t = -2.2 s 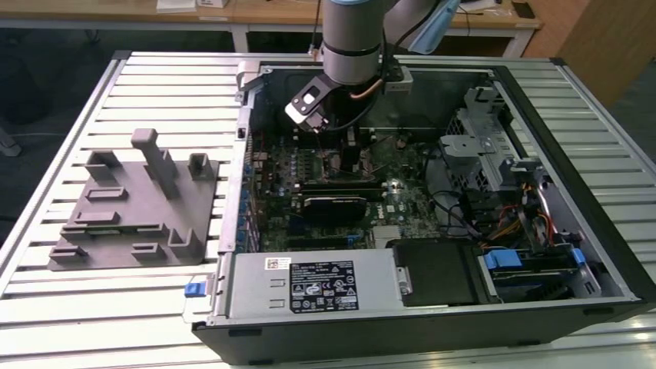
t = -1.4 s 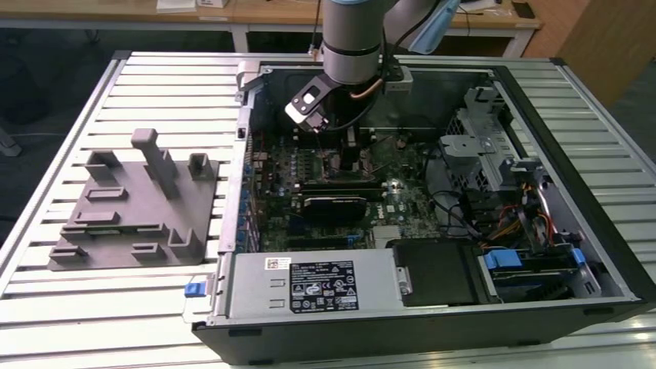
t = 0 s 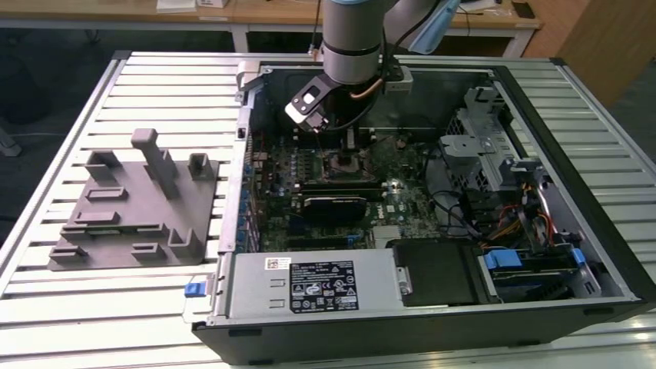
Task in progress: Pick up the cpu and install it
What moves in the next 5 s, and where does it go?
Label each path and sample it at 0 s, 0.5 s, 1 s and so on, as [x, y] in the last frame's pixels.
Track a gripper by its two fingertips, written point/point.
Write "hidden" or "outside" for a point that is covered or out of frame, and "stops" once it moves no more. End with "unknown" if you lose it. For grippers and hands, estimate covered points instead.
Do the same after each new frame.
gripper: [344, 167]/[344, 166] [344, 167]/[344, 167] [344, 167]/[344, 167] [343, 168]/[343, 168] [343, 168]/[343, 168] [344, 167]/[344, 166] [344, 163]/[344, 163] [345, 157]/[345, 157] [346, 150]/[346, 150] [347, 144]/[347, 144] [349, 142]/[349, 142]

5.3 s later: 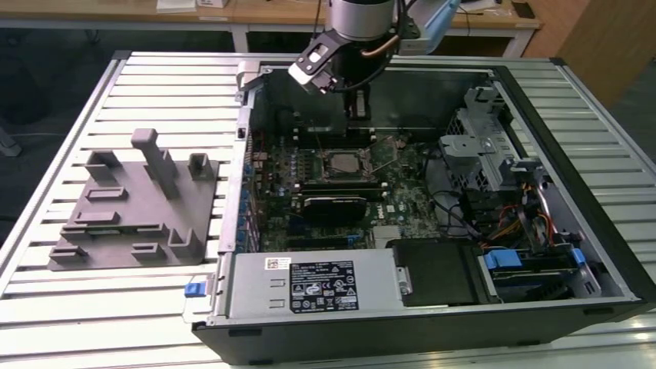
gripper: [351, 142]/[351, 142] [352, 142]/[352, 142] [353, 142]/[353, 142] [353, 142]/[353, 142] [357, 142]/[357, 142] [361, 142]/[361, 142] [365, 142]/[365, 142] [369, 142]/[368, 142] [372, 142]/[372, 142] [376, 142]/[376, 141] [380, 142]/[380, 141]

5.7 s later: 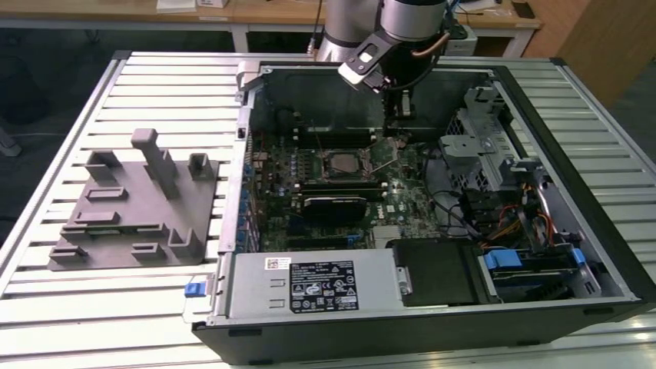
gripper: [387, 141]/[387, 141] [392, 141]/[392, 141] [396, 141]/[396, 141] [398, 142]/[398, 142] [400, 145]/[400, 145] [403, 147]/[403, 146] [405, 149]/[405, 149] stops

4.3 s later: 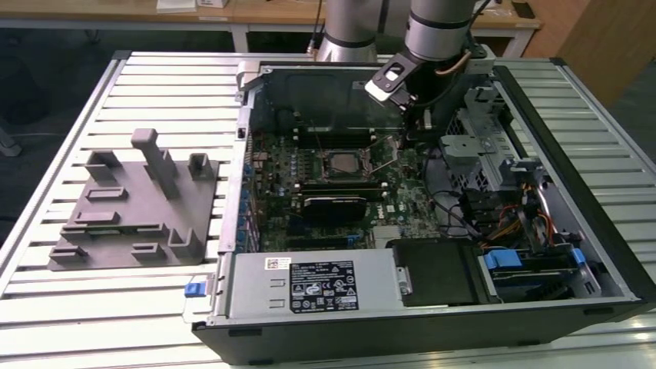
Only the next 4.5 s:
metal CPU socket retention frame: [381, 155] [380, 154] [379, 153] [377, 152] [376, 152] [372, 151] [368, 151] [363, 152] [355, 157] [348, 161]
gripper: [405, 152]/[405, 151] [403, 152]/[403, 152] [398, 152]/[398, 152] [393, 152]/[393, 152] [389, 152]/[389, 152] [384, 152]/[384, 152] [378, 152]/[378, 152] [372, 153]/[372, 152] [366, 153]/[366, 152] [361, 153]/[361, 153]

